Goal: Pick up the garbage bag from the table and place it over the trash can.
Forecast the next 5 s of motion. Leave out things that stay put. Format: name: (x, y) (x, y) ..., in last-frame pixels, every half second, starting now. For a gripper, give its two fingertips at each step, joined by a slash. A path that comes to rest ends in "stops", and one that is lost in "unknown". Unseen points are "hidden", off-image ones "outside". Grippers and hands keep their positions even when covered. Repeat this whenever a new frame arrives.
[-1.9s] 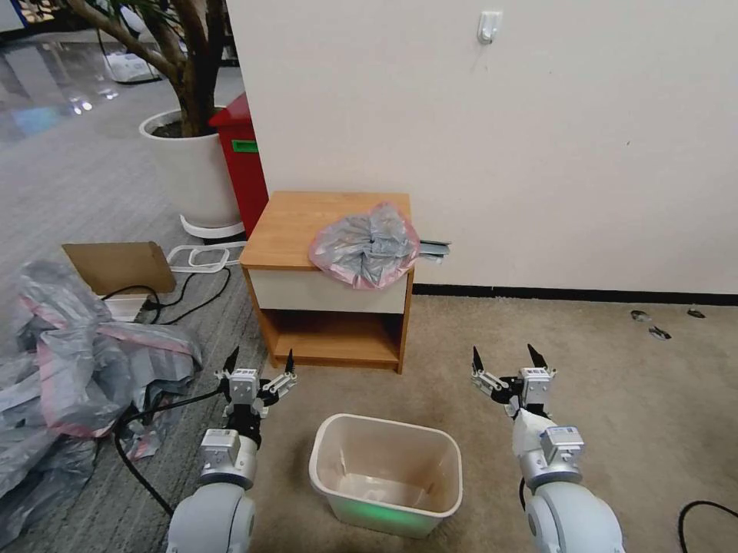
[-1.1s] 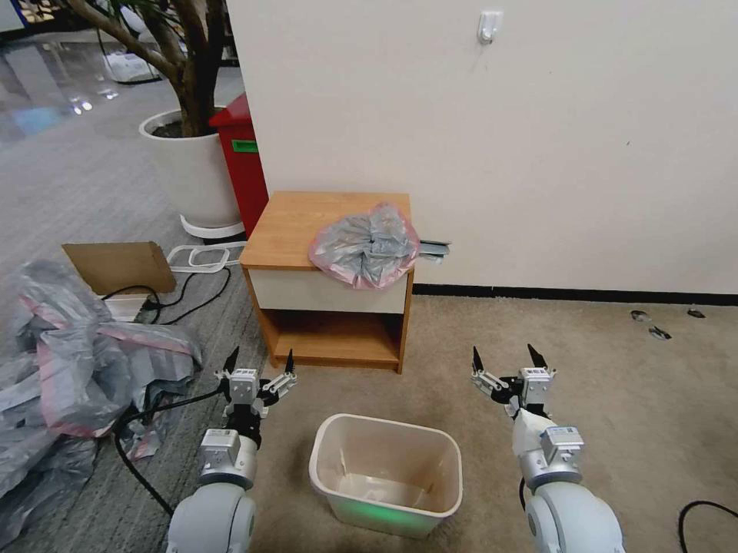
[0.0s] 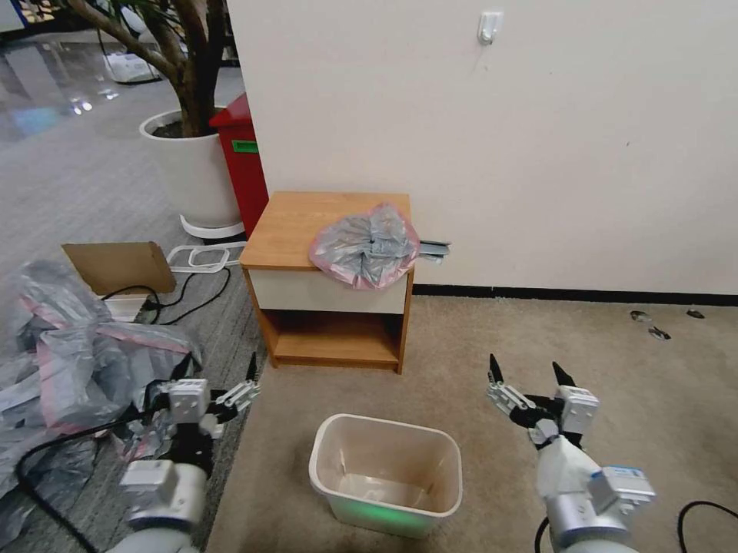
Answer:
gray garbage bag with pink rim: (368, 247) (368, 247) (368, 247) (368, 247) (368, 247) (368, 249) (372, 258) (356, 304) (344, 405) (347, 455) (346, 467)
robot's left gripper: (193, 353)/(256, 353) (165, 372)/(235, 374) (166, 374)/(235, 377) (160, 383)/(230, 384) (161, 383)/(231, 384) (164, 381)/(234, 383) (165, 371)/(235, 374) (161, 366)/(230, 369) (157, 357)/(228, 359) stops
robot's right gripper: (554, 365)/(493, 357) (539, 347)/(485, 337) (487, 304)/(469, 275) (447, 273)/(444, 238) (436, 264)/(433, 232) (434, 254)/(432, 238) (441, 245)/(441, 245) (425, 265)/(425, 265) (402, 327)/(402, 327) (427, 413)/(427, 413) (429, 446)/(426, 443)

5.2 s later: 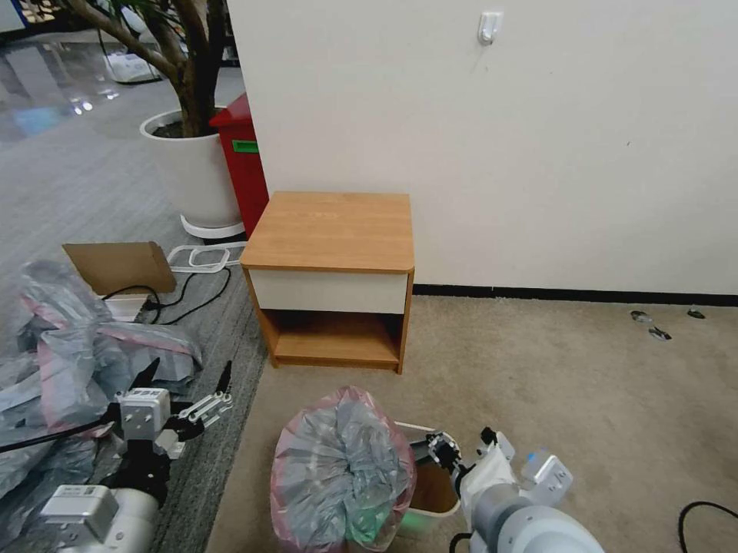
gray garbage bag with pink rim: (345, 470) (351, 472) (352, 471) (353, 471) (359, 471) (363, 471) (362, 467) (359, 462) (357, 425) (359, 406) (363, 403)
beige plastic trash can: (385, 475) (385, 475) (385, 475) (385, 475) (385, 475) (385, 475) (386, 475) (391, 471) (390, 433) (393, 412) (396, 406)
robot's left gripper: (161, 360)/(231, 361) (177, 359)/(245, 364) (238, 379)/(296, 397) (278, 423)/(330, 441) (307, 432)/(343, 446) (313, 433)/(347, 446) (316, 437)/(346, 447) (329, 430)/(333, 431) (334, 390)/(337, 391) (333, 367)/(337, 368) (336, 371)/(339, 371)
robot's right gripper: (441, 450)/(430, 437) (474, 443)/(443, 407) (485, 387)/(450, 371) (502, 373)/(462, 366) (499, 379)/(459, 369) (501, 383)/(460, 372) (499, 385)/(459, 374) (482, 384)/(438, 383) (440, 415)/(394, 419) (427, 417)/(387, 396) (414, 402)/(388, 388)

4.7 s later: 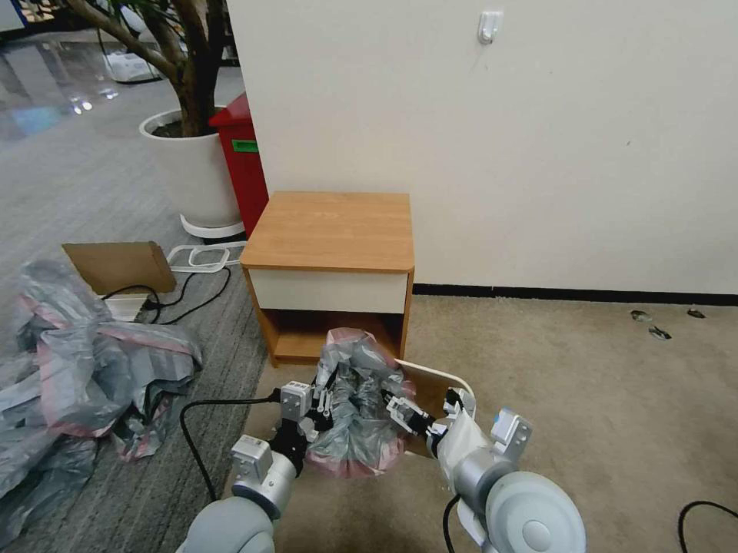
gray garbage bag with pink rim: (360, 403) (365, 403) (368, 401) (378, 385) (393, 384) (393, 381) (388, 378) (378, 376) (369, 370) (366, 365) (366, 364)
beige plastic trash can: (394, 409) (396, 403) (393, 400) (397, 406) (398, 405) (392, 394) (384, 385) (375, 383) (369, 374) stops
robot's left gripper: (333, 366)/(337, 366) (335, 374)/(338, 374) (329, 378)/(333, 377) (330, 384)/(333, 384) (333, 384)/(336, 383) (323, 367)/(326, 366) (320, 367)/(322, 366) (312, 369)/(314, 368) (304, 365)/(306, 364) stops
robot's right gripper: (423, 415)/(385, 393) (409, 398)/(391, 389) (411, 380)/(411, 379) (422, 326)/(422, 326) (460, 332)/(460, 332) (477, 351)/(477, 351) (464, 366)/(464, 366) (457, 377)/(457, 377) (467, 353)/(453, 337) (471, 346)/(448, 317) (451, 337)/(437, 321)

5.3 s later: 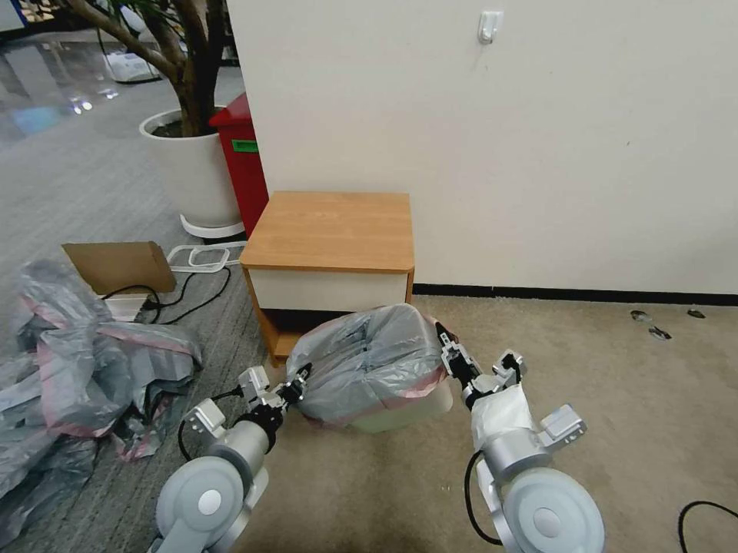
gray garbage bag with pink rim: (368, 364) (374, 364) (375, 359) (377, 357) (356, 370) (363, 378) (369, 386) (372, 379) (375, 369) (380, 368) (384, 368)
beige plastic trash can: (371, 370) (378, 370) (379, 368) (381, 366) (357, 378) (363, 383) (369, 388) (372, 382) (375, 374) (380, 372) (384, 372)
robot's left gripper: (308, 366)/(310, 364) (313, 367)/(315, 365) (317, 365)/(319, 363) (315, 363)/(317, 361) (299, 366)/(301, 365) (307, 368)/(310, 368) (313, 358)/(316, 358) (316, 346)/(320, 347) (321, 336)/(324, 337) (323, 324)/(327, 325) (330, 326)/(333, 327)
robot's right gripper: (446, 333)/(439, 325) (453, 331)/(453, 331) (451, 335)/(450, 335) (461, 334)/(454, 332) (489, 295)/(472, 280) (343, 328)/(321, 353) (337, 368)/(337, 368) (349, 364)/(349, 364) (347, 359)/(347, 359) (351, 352)/(350, 352) (355, 350)/(354, 350)

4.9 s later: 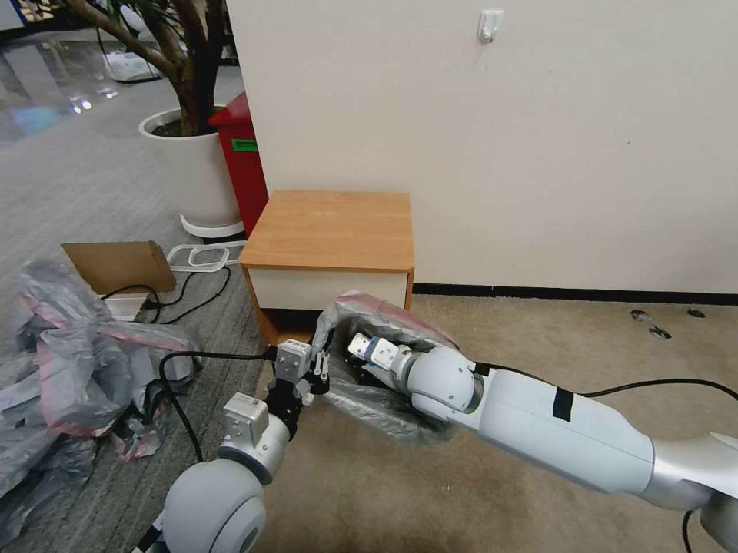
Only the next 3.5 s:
gray garbage bag with pink rim: (384, 368) (383, 368) (372, 370) (376, 382) (394, 426) (406, 454) stops
beige plastic trash can: (384, 372) (383, 372) (372, 373) (376, 385) (394, 432) (405, 458) stops
robot's left gripper: (330, 327)/(334, 328) (328, 328)/(332, 329) (317, 340)/(320, 340) (318, 362)/(320, 362) (336, 415)/(339, 415) (338, 438)/(347, 437) (318, 426)/(352, 421) (241, 346)/(297, 353)
robot's right gripper: (354, 351)/(354, 351) (354, 349)/(354, 349) (347, 354)/(346, 354) (371, 359)/(371, 360) (489, 334)/(468, 338) (527, 342)/(473, 347) (531, 355)/(474, 357) (565, 374)/(508, 368)

